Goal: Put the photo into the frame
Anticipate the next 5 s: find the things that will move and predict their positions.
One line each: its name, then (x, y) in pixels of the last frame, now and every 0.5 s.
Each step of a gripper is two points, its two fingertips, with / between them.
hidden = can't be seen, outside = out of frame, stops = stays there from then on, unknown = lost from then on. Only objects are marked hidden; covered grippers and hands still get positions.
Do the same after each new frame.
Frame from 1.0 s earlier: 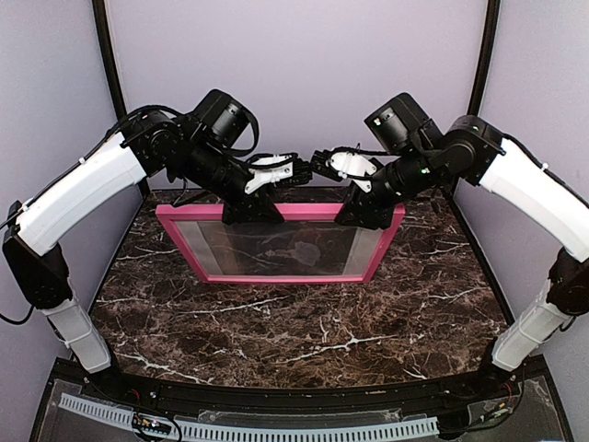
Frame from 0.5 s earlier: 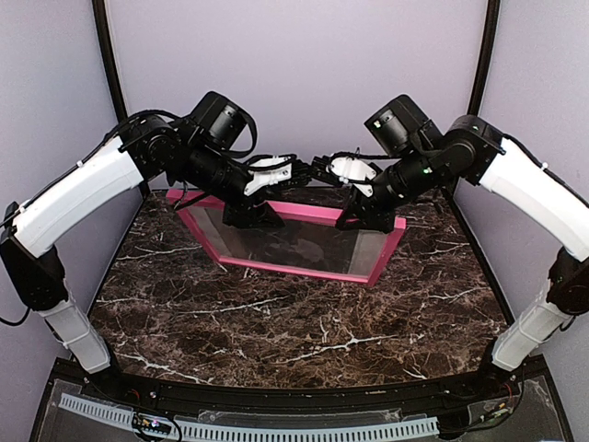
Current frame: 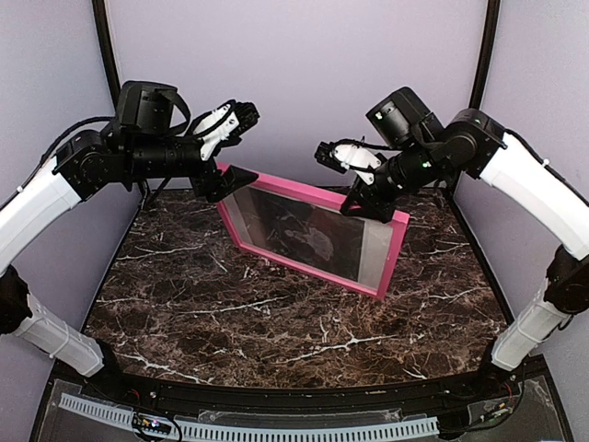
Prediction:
pink picture frame with photo: (307, 234) (319, 222) (326, 219) (319, 238) (317, 249) (317, 257) stops
robot's left gripper: (240, 141)/(257, 178) (219, 168)/(246, 193) (230, 210)/(257, 230) (232, 221)/(259, 240) (231, 238)/(257, 255) (228, 240)/(255, 256) (206, 228)/(235, 240) (161, 213)/(198, 215) (127, 208)/(164, 208) (117, 210)/(154, 210) (119, 211)/(155, 211)
robot's right gripper: (343, 211)/(347, 203) (348, 176)/(355, 175) (369, 191)/(376, 195) (373, 239)/(379, 246) (372, 267)/(378, 275) (373, 276)/(383, 286) (380, 247)/(406, 257) (403, 228)/(436, 229) (415, 219)/(450, 219) (425, 212)/(460, 213) (427, 212)/(461, 212)

